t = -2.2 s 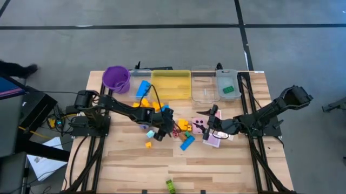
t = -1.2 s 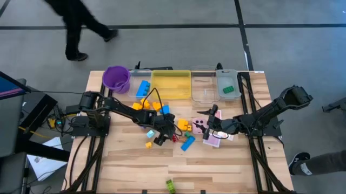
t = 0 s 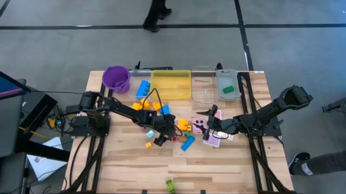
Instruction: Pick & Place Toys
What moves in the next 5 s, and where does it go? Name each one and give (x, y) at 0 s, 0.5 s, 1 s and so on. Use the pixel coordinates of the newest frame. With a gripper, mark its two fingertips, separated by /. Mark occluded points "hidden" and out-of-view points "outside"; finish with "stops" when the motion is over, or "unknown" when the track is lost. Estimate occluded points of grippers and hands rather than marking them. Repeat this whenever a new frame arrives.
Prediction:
red brick: (174, 137) (173, 137) (172, 137) (174, 137) (194, 146) (220, 174) stops
long blue brick: (188, 143) (188, 143) (188, 143) (188, 143) (202, 163) (209, 178) stops
wooden cylinder: (182, 138) (182, 138) (182, 138) (182, 138) (202, 152) (230, 176) (242, 183) (239, 183) stops
robot's left gripper: (175, 131)/(171, 140) (172, 132)/(168, 140) (171, 133)/(167, 142) (171, 135)/(170, 138) (174, 136)/(174, 136) (174, 128)/(174, 128) (174, 124)/(174, 127) (174, 121)/(174, 131) (176, 116)/(176, 128) (178, 117)/(177, 129) (179, 119)/(179, 131)

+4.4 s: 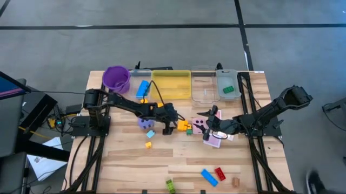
large yellow block: (183, 125) (183, 125) (183, 125) (183, 125) (183, 126) (178, 118) (167, 96) (149, 77) hidden hidden hidden
small clear container: (140, 84) (140, 84) (140, 84) (140, 84) (140, 84) (140, 84) (140, 84) (140, 84) (140, 84) (140, 86) (142, 95)
large blue block: (143, 89) (143, 89) (143, 89) (143, 89) (143, 89) (143, 89) (143, 89) (143, 89) (143, 89) (144, 92) (146, 100)
large yellow block: (137, 108) (137, 108) (137, 108) (137, 108) (137, 108) (137, 108) hidden (137, 108) (137, 108) (136, 110) (134, 118)
narrow yellow block: (145, 103) (145, 103) (145, 103) (145, 103) (145, 103) (145, 103) hidden (145, 103) (145, 103) (145, 105) (148, 113)
purple die: (145, 120) (145, 120) (145, 120) (145, 120) (145, 120) (145, 120) (145, 120) (145, 120) (145, 120) (145, 121) (147, 127)
robot's left gripper: (177, 116)/(176, 128) (179, 118)/(179, 130) (179, 121)/(179, 133) (180, 120)/(180, 132) (181, 121)/(183, 132) (182, 122)/(184, 131) (162, 91)/(167, 100) (141, 74)/(149, 80) (132, 73)/(141, 79) (137, 78)/(146, 86) (153, 100)/(157, 109)

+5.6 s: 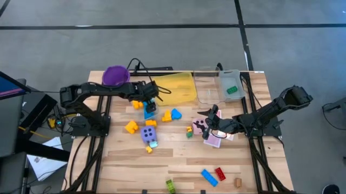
large yellow block: (137, 103) (137, 100) (136, 97) (136, 96) (136, 92) (137, 86) (138, 82) stops
small clear container: (143, 106) (142, 103) (142, 100) (142, 99) (142, 95) (141, 89) (141, 85) stops
large blue block: (149, 109) (148, 106) (146, 102) (146, 102) (146, 98) (146, 92) (146, 89) stops
robot's left gripper: (149, 93)/(153, 102) (138, 80)/(142, 89) (141, 68)/(144, 77) (141, 78)/(143, 87) (140, 68)/(139, 77) (147, 63)/(146, 71) (125, 54)/(131, 62) (111, 58)/(111, 58) (107, 59)/(107, 59) (110, 60)/(110, 60) (115, 66)/(115, 66)
robot's right gripper: (193, 122)/(197, 113) (193, 122)/(197, 113) (193, 122)/(197, 112) (193, 122)/(197, 112) (194, 115)/(198, 106) stops

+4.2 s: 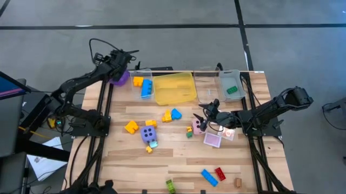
robot's left gripper: (106, 57)/(106, 57) (112, 62)/(112, 62) (118, 69)/(118, 69) (121, 70)/(122, 70) (120, 70)/(127, 72) (117, 66)/(126, 69) (112, 69)/(121, 72) (112, 69)/(120, 72) (117, 72)/(125, 74) (125, 75)/(129, 77) (129, 77)/(131, 77)

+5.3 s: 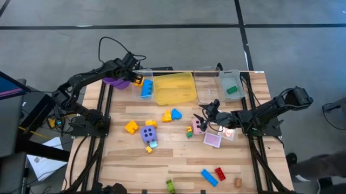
robot's left gripper: (129, 77)/(133, 78) (127, 76)/(135, 79) (131, 75)/(138, 80) (133, 74)/(140, 78) (136, 72)/(142, 76) (151, 77)/(156, 82) (163, 100)/(165, 106) (163, 108)/(163, 108) (167, 97)/(167, 97) (169, 95)/(169, 95) (171, 91)/(171, 91)
robot's right gripper: (194, 114)/(199, 105) (194, 114)/(199, 105) (194, 114)/(199, 105) (194, 114)/(199, 105) (194, 114)/(199, 106) (194, 114)/(199, 106) (194, 109)/(200, 101) (194, 110)/(200, 102) (194, 110)/(200, 102) (196, 110)/(202, 102) (204, 109)/(208, 104)

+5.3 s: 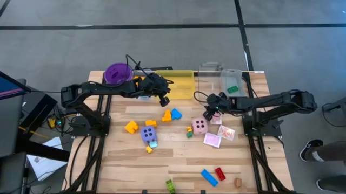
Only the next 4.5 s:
robot's left gripper: (170, 90)/(170, 90) (169, 91)/(169, 91) (168, 92)/(168, 92) (168, 92)/(168, 92) (168, 92)/(168, 92) (168, 92)/(168, 92) (168, 93)/(168, 93) (176, 124)/(176, 124) (179, 132)/(179, 132) (179, 128)/(179, 128)
robot's right gripper: (204, 107)/(207, 103) (199, 105)/(201, 102) (203, 112)/(204, 110) (208, 108)/(208, 107) (208, 105)/(208, 105) (206, 105)/(206, 105) (202, 116)/(202, 116) (213, 134)/(213, 134) (214, 145)/(220, 137) (211, 139)/(218, 127)

